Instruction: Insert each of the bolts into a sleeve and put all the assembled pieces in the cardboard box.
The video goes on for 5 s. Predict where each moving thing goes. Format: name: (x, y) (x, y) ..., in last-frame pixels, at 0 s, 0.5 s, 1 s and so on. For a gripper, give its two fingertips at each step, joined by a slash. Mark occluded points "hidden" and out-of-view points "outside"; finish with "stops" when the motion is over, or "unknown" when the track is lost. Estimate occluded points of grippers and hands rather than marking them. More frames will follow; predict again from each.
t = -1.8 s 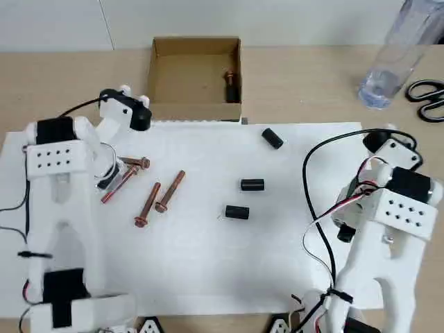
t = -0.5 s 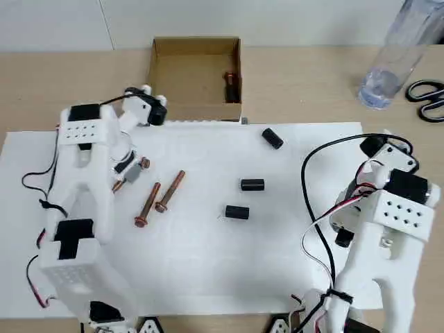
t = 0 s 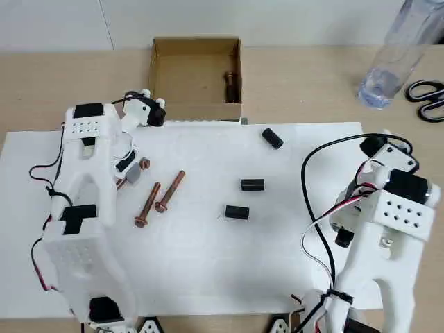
copper bolt: (119, 185) (119, 185) hidden hidden (100, 142) (115, 159) (139, 171) (157, 177) (174, 185) (184, 191) (188, 195)
black sleeve: (344, 237) (344, 237) (346, 234) (343, 223) (310, 211) hidden (234, 214) (224, 215) (214, 215) stops
left gripper: (117, 171)/(132, 183) (124, 175)/(130, 181) (112, 150)/(119, 156) (111, 132)/(119, 137) (98, 130)/(108, 131) (102, 147)/(115, 145) (121, 161)/(134, 155) (137, 167)/(151, 161) (154, 176)/(169, 169) (165, 180)/(180, 174) (170, 184)/(185, 179)
right gripper: (337, 230)/(352, 236) (337, 230)/(352, 236) (339, 228)/(354, 233) (336, 219)/(352, 224) (301, 211)/(320, 211) (273, 216)/(290, 210) (244, 222)/(258, 211) (218, 222)/(232, 210) (207, 221)/(222, 210) (204, 220)/(218, 208) (201, 220)/(216, 207)

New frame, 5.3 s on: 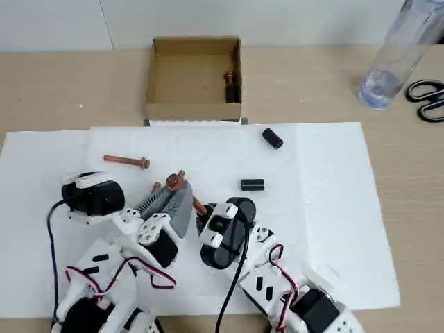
copper bolt: (189, 198) (203, 211) (212, 219) (217, 221) (218, 222) (241, 206) hidden hidden (279, 146) (250, 76) (222, 69)
black sleeve: (212, 218) (212, 217) (212, 219) (212, 216) (212, 216) (236, 200) hidden hidden (277, 141) hidden hidden
left gripper: (171, 186)/(187, 181) (186, 200)/(200, 197) (194, 207)/(209, 208) (195, 205)/(217, 217) (169, 187)/(203, 196) (129, 180)/(141, 181) (122, 190)/(128, 189) (125, 203)/(130, 203) stops
right gripper: (202, 221)/(216, 207) (204, 221)/(217, 206) (204, 223)/(217, 207) (204, 220)/(219, 205) (203, 220)/(219, 205) (227, 206)/(244, 194) (249, 198)/(266, 189) (269, 194)/(287, 187) (268, 144)/(287, 140) (241, 74)/(257, 70) (213, 66)/(229, 63)

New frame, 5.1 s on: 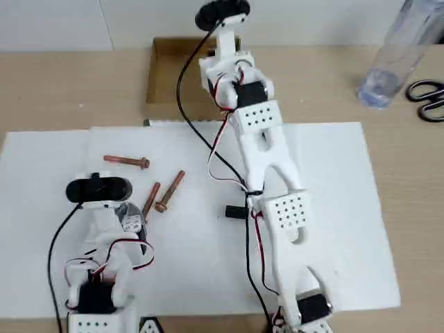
copper bolt: (217, 69) hidden hidden (217, 86) stops
right gripper: (209, 66)/(224, 62) (209, 72)/(225, 68) (209, 75)/(230, 71) (215, 87)/(237, 82) (229, 125)/(249, 119) (242, 136)/(261, 129) (254, 140)/(272, 132) (266, 144)/(284, 135) stops

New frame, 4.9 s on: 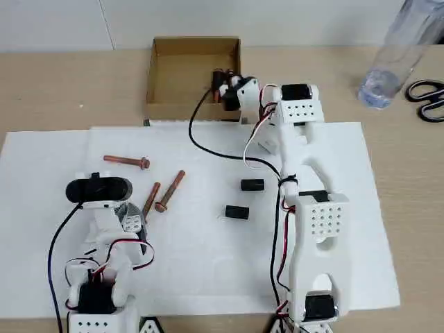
black sleeve: hidden hidden (277, 153) (278, 153) (292, 178) (321, 202) (348, 212) (362, 218) (353, 215) (340, 212) (337, 212)
left gripper: (125, 203)/(130, 203) (125, 203)/(130, 203) (125, 203)/(130, 203) (125, 203)/(130, 203) (122, 196)/(129, 196) (120, 176)/(129, 176) (124, 161)/(136, 164) (107, 155)/(119, 167) (108, 154)/(117, 170) (114, 153)/(121, 172) (127, 154)/(131, 169)
right gripper: (264, 146)/(281, 135) (265, 145)/(279, 136) (268, 151)/(281, 143) (271, 156)/(285, 149) (284, 180)/(299, 176) (312, 202)/(329, 203) (340, 211)/(356, 215) (353, 216)/(369, 221) (345, 214)/(361, 218) (331, 210)/(348, 213) (329, 210)/(345, 213)

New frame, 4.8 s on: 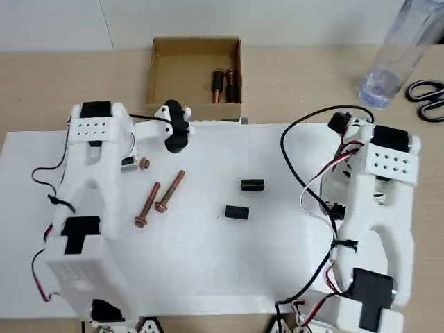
black sleeve: (337, 212) (337, 212) (337, 212) (337, 212) hidden (349, 185) (329, 191) (283, 186) (240, 196) (222, 208) (213, 214)
copper bolt: (127, 162) (127, 162) (127, 162) (124, 152) (115, 127) (119, 111) (120, 125) (135, 147) (148, 169) (165, 179) (182, 189)
left gripper: (123, 153)/(128, 171) (131, 155)/(134, 168) (135, 158)/(137, 167) (134, 147)/(136, 156) (127, 118)/(130, 128) (125, 94)/(135, 101) (109, 104)/(121, 102) (120, 131)/(133, 126) (130, 157)/(143, 150) (148, 168)/(162, 161) (165, 177)/(180, 171)
right gripper: (329, 210)/(345, 213) (329, 210)/(345, 213) (329, 210)/(345, 213) (331, 205)/(348, 208) (337, 191)/(354, 195) (340, 186)/(358, 188) (319, 194)/(338, 191) (274, 192)/(292, 186) (232, 203)/(248, 192) (216, 215)/(231, 204) (207, 222)/(222, 210)

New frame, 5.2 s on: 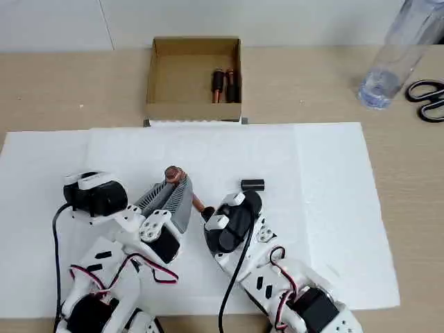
black sleeve: (212, 216) (211, 215) (211, 214) (210, 214) (210, 214) (211, 213) (210, 214) (211, 212) (218, 207) (237, 200) (253, 195)
copper bolt: (189, 193) (189, 192) (190, 191) (191, 192) (197, 198) (208, 212) (210, 215) (216, 217) (224, 214) (242, 207) (257, 202)
left gripper: (172, 181)/(187, 176) (173, 180)/(188, 175) (173, 179)/(188, 174) (174, 179)/(190, 174) (181, 186)/(196, 181) (191, 201)/(206, 197) (191, 205)/(206, 200) (195, 202)/(214, 209) (181, 191)/(209, 196) (160, 188)/(178, 193) (142, 189)/(149, 194)
right gripper: (205, 223)/(220, 212) (205, 223)/(220, 211) (205, 222)/(219, 211) (205, 222)/(219, 210) (204, 222)/(219, 210) (205, 221)/(219, 209) (204, 222)/(218, 210) (206, 219)/(219, 206) (211, 214)/(226, 202) (228, 207)/(245, 196) (244, 201)/(262, 191)

